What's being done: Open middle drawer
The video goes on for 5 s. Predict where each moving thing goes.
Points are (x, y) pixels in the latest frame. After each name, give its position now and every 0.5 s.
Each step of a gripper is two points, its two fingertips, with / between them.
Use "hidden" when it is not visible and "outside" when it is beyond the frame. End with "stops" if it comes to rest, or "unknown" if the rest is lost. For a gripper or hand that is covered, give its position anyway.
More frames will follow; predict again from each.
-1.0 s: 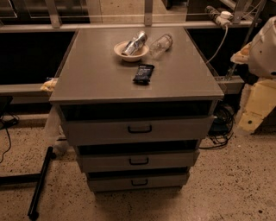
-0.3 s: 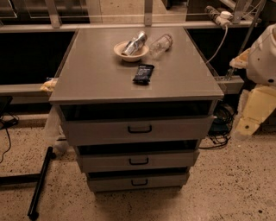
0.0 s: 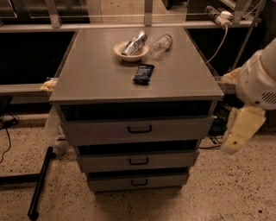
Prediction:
robot gripper: (222, 79)/(227, 151) (202, 107)/(204, 171) (191, 121)/(192, 180) (188, 129)/(187, 184) (185, 136)/(181, 189) (181, 142)/(176, 192) (176, 146)/(172, 193) (174, 147)/(171, 193) (172, 148)/(169, 192) (170, 147)/(169, 189) (167, 145)/(166, 184)

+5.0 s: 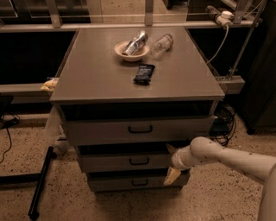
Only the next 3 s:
gray drawer with black handle: (138, 161) (138, 161) (138, 161) (138, 161) (138, 164) (139, 167) (139, 170)
robot gripper: (167, 145)/(166, 184) (166, 146)/(166, 185) (167, 146)/(166, 186) (169, 148)/(169, 189) (171, 151)/(172, 193) (173, 155)/(175, 197) (176, 158)/(179, 201)

